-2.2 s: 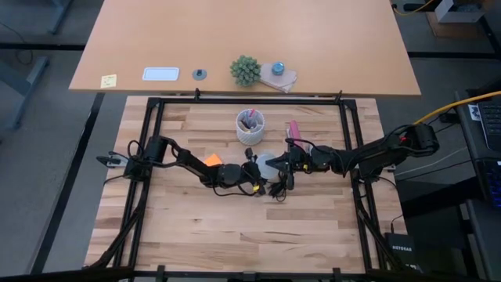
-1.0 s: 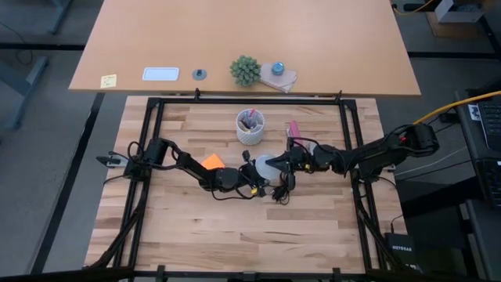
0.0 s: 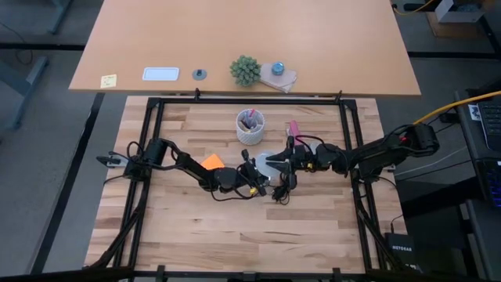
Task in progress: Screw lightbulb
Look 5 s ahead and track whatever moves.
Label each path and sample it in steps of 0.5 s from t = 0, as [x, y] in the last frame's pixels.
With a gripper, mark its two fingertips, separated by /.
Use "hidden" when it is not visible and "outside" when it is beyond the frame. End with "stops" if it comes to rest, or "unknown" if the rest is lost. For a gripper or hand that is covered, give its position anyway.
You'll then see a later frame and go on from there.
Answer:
white globe lightbulb: [266, 164] [257, 162] [248, 159] [245, 157] [242, 154] [241, 159] [238, 169] [233, 169] [233, 173] stops
robot's left gripper: [273, 162]/[276, 168] [269, 159]/[273, 165] [250, 152]/[256, 157] [240, 152]/[247, 156] [241, 147]/[248, 151] [246, 159]/[252, 163] [238, 178]/[243, 182] [230, 176]/[235, 179] [227, 183]/[231, 187] stops
robot's right gripper: [266, 162]/[266, 158] [270, 156]/[270, 152] [279, 147]/[279, 143] [283, 138]/[284, 134] [282, 140]/[283, 135] stops

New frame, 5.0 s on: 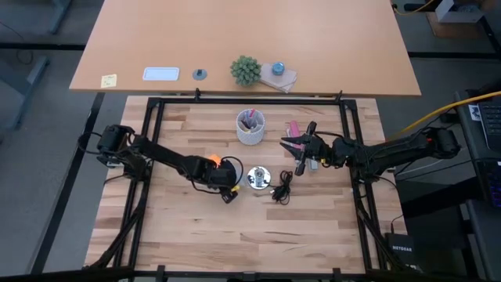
white globe lightbulb: [235, 176] [234, 176] [234, 175] [233, 171] [233, 168] [234, 165] [235, 162] [239, 161] [243, 161] [249, 162] [256, 165]
robot's left gripper: [227, 180]/[232, 187] [226, 181]/[231, 187] [226, 180]/[231, 186] [226, 178]/[231, 184] [226, 177]/[230, 181] [229, 175]/[233, 179] [236, 171]/[240, 175] [247, 157]/[252, 162] [245, 157]/[249, 163] [258, 166]/[260, 172] [266, 167]/[268, 174]
robot's right gripper: [280, 143]/[281, 139] [280, 144]/[281, 140] [280, 144]/[281, 140] [280, 145]/[281, 141] [280, 145]/[281, 141] [280, 145]/[281, 141] [280, 145]/[281, 141] [280, 145]/[281, 141] [280, 145]/[281, 141] [278, 152]/[279, 148] [278, 159]/[278, 154]

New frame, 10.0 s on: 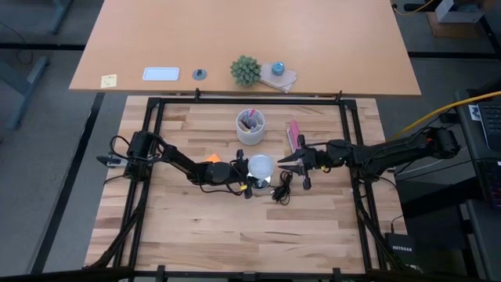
robot's left gripper: [265, 167]/[267, 175] [265, 169]/[266, 176] [264, 169]/[266, 176] [264, 169]/[266, 177] [263, 168]/[265, 176] [262, 167]/[265, 177] [260, 162]/[265, 175] [256, 166]/[260, 180] [246, 177]/[248, 190] [251, 183]/[252, 188] [253, 182]/[253, 183]
robot's right gripper: [278, 166]/[278, 162] [266, 168]/[266, 164] [257, 169]/[257, 165] stops

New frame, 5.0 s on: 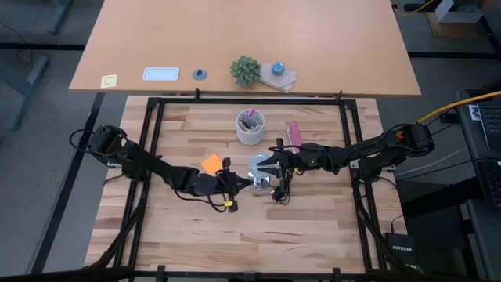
robot's left gripper: [253, 182]/[253, 183] [253, 175]/[253, 175] [251, 170]/[251, 170] [248, 164]/[248, 164] [248, 182]/[248, 182] [254, 180]/[254, 180] [253, 172]/[253, 172] [250, 168]/[250, 168] [249, 173]/[249, 174] stops

